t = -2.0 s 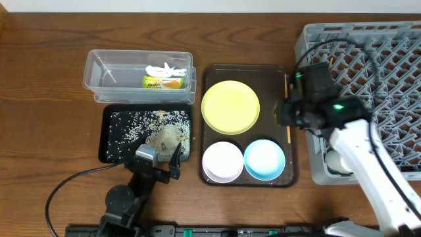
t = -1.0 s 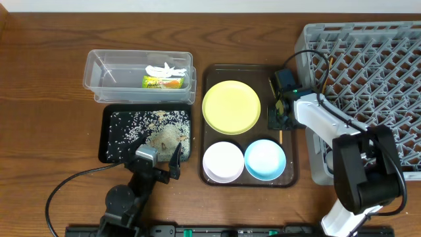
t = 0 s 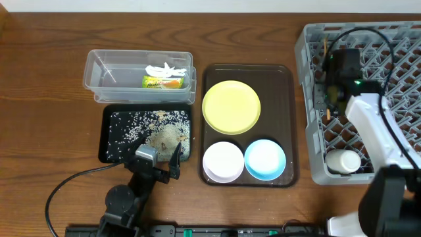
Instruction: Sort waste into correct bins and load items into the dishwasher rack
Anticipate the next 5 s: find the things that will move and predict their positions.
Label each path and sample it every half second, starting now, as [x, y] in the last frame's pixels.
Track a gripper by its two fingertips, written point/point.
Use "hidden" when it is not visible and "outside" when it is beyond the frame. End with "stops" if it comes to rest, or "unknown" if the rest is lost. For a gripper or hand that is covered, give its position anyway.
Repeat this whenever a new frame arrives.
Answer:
wooden chopstick: [327, 80] [325, 87] [323, 92] stops
light blue bowl: [264, 160] [264, 160] [264, 160] [264, 160] [273, 155] [316, 129] [359, 103] [369, 94] [360, 107] [360, 107] [356, 108]
robot's right gripper: [328, 98]/[329, 98] [290, 98]/[306, 95] [277, 135]/[291, 133] [278, 160]/[287, 160] [281, 159]/[288, 159] [295, 150]/[295, 150] [385, 109]/[385, 109] [381, 108]/[381, 108] [373, 108]/[373, 108] [373, 101]/[373, 101] [366, 105]/[367, 105]

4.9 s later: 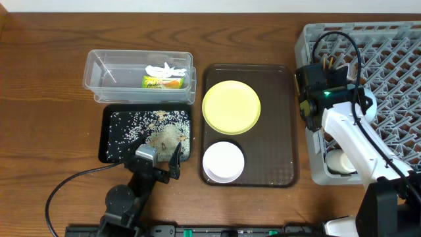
light blue bowl: [359, 106] [346, 115] hidden [334, 130] stops
pale pink bowl: [223, 162] [223, 162] [223, 162] [224, 162] [231, 159] [290, 127] [380, 78] [359, 83] [349, 87] [333, 92] [333, 92]
robot's right gripper: [370, 103]/[370, 103] [345, 120]/[356, 117] [271, 115]/[300, 111] [235, 160]/[250, 157] [246, 161]/[246, 161] [311, 107]/[311, 107] [394, 90]/[394, 90] [370, 85]/[370, 85] [353, 88]/[357, 88] [295, 98]/[311, 94] [252, 127]/[269, 130]

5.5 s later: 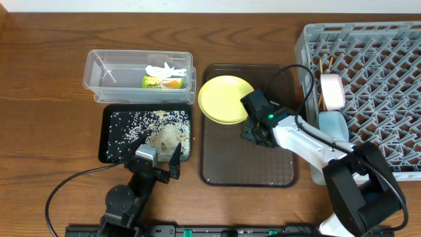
yellow plate: [227, 100] [234, 103] [237, 109] [275, 92] [307, 83] [335, 80] [363, 76] [364, 72] stops
robot's right gripper: [249, 133]/[260, 138] [243, 118]/[258, 123] [256, 127]/[262, 129] [286, 110]/[286, 110] [392, 104]/[392, 104] [420, 105]/[420, 105] [388, 85]/[392, 84] [370, 84]/[415, 85] [301, 127]/[344, 110] [289, 154]/[325, 133] [292, 148]/[328, 135]

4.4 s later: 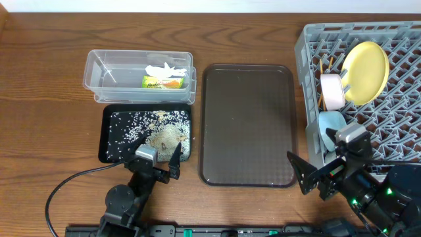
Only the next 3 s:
robot's right gripper: [289, 153]/[325, 132] [293, 146]/[329, 132] [289, 153]/[323, 142] [294, 142]/[329, 134] stops

